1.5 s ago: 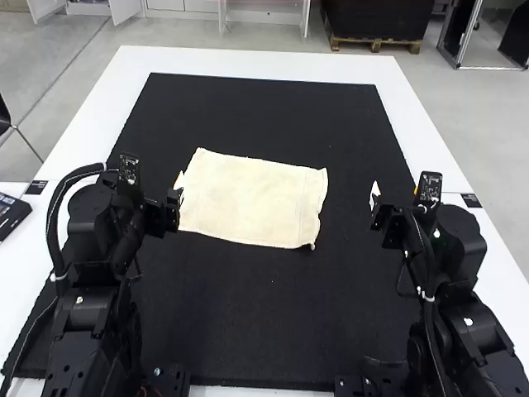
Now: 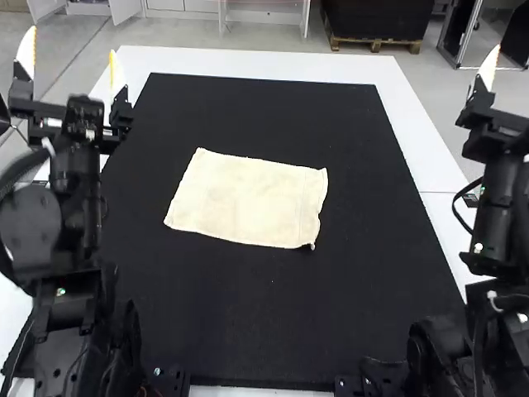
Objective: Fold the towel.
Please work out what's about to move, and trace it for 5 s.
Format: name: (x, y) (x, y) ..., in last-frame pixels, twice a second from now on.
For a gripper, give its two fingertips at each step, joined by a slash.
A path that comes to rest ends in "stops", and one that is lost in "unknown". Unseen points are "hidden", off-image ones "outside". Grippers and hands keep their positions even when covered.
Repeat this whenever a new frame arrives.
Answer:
robot's left gripper: (37, 36)/(113, 55) outside outside (158, 3)/(196, 8) (154, 77)/(187, 79) (166, 115)/(197, 118) (172, 121)/(201, 123) (175, 123)/(204, 125) (179, 125)/(207, 128) (185, 152)/(212, 152) (188, 147)/(212, 146)
robot's right gripper: (499, 52)/outside outside outside (362, 44)/(398, 20) (343, 140)/(370, 125) (325, 178)/(349, 169) (308, 178)/(330, 171) (309, 171)/(330, 165) (322, 166)/(322, 166) stops

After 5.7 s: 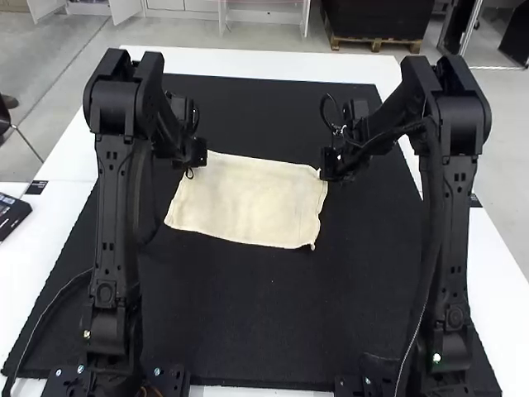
cream towel: (247, 199) (247, 198) (246, 193) (246, 198) (244, 205) (242, 208) (243, 211) (248, 219) stops
robot's left gripper: (197, 155)/(199, 155) (199, 158)/(200, 158) (199, 137)/(199, 137) (194, 142)/(194, 142) (188, 158)/(188, 158) (180, 158)/(180, 158) (181, 170)/(181, 170) (164, 173)/(198, 172) (167, 165)/(200, 165) stops
robot's right gripper: (318, 173)/(319, 173) (320, 180)/(320, 180) (322, 165)/(322, 165) (326, 179)/(326, 179) (329, 200)/(329, 200) (334, 222)/(334, 222) (335, 213)/(335, 213) (318, 207)/(343, 216) (311, 196)/(333, 206) (298, 217)/(318, 229) (293, 213)/(312, 227)

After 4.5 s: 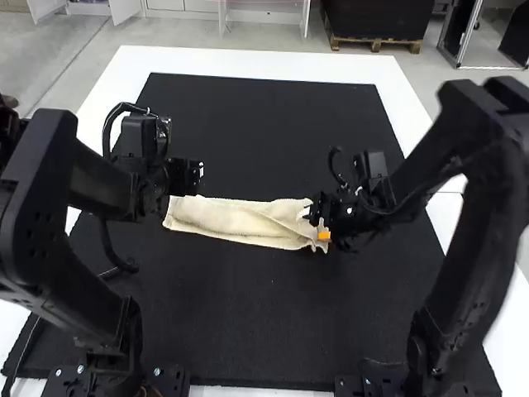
robot's left gripper: (168, 165)/(201, 164) (170, 165)/(202, 164) (171, 165)/(203, 165) (172, 165)/(204, 165) (175, 166)/(206, 165) (181, 166)/(211, 163) (182, 165)/(212, 162) (182, 164)/(212, 160) (182, 160)/(212, 155) (182, 158)/(212, 154) (182, 153)/(212, 149)
robot's right gripper: (298, 217)/(318, 229) (293, 213)/(312, 227) (289, 188)/(308, 202) (297, 194)/(317, 207) (287, 188)/(301, 204) (292, 199)/(303, 218) (286, 165)/(296, 185) (285, 187)/(295, 206) (300, 146)/(311, 165) (323, 180)/(347, 190) (318, 212)/(342, 220)

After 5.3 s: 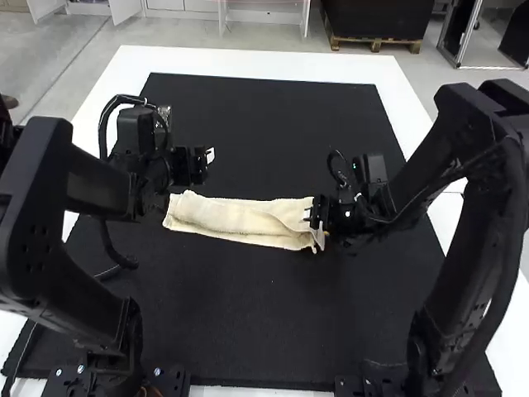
cream towel: (246, 222) (243, 221) (232, 218) (223, 214) (216, 212) (210, 210) (205, 209) (202, 209) (196, 208) stops
robot's left gripper: (182, 153)/(212, 150) (182, 154)/(212, 150) (183, 154)/(212, 150) (183, 154)/(213, 150) (139, 119)/(173, 110) (122, 118)/(157, 107) (115, 119)/(150, 108) (120, 121)/(153, 110) (123, 122)/(156, 112) (122, 119)/(156, 110) (127, 89)/(165, 90)
robot's right gripper: (300, 216)/(320, 223) (303, 226)/(303, 226) (270, 220)/(271, 220) (243, 195)/(243, 195) (219, 205)/(219, 205) (196, 197)/(196, 197) (178, 199)/(178, 199) (165, 206)/(185, 204) (166, 180)/(188, 181) (166, 120)/(189, 126) (278, 6)/(311, 16)

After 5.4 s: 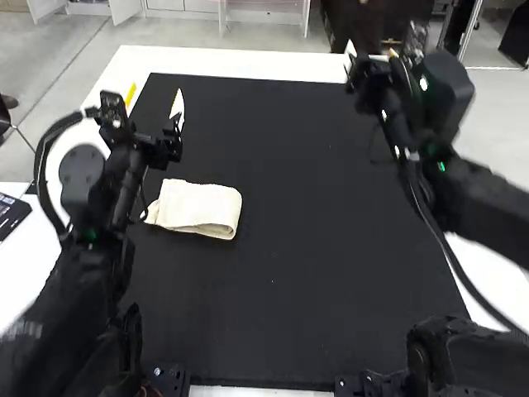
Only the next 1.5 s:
robot's left gripper: (136, 89)/(178, 94) (121, 104)/(169, 112) (133, 123)/(177, 130) (150, 163)/(189, 171)
robot's right gripper: (351, 43)/(392, 47) (400, 88)/(451, 87) (387, 124)/(439, 111) (341, 187)/(377, 159)

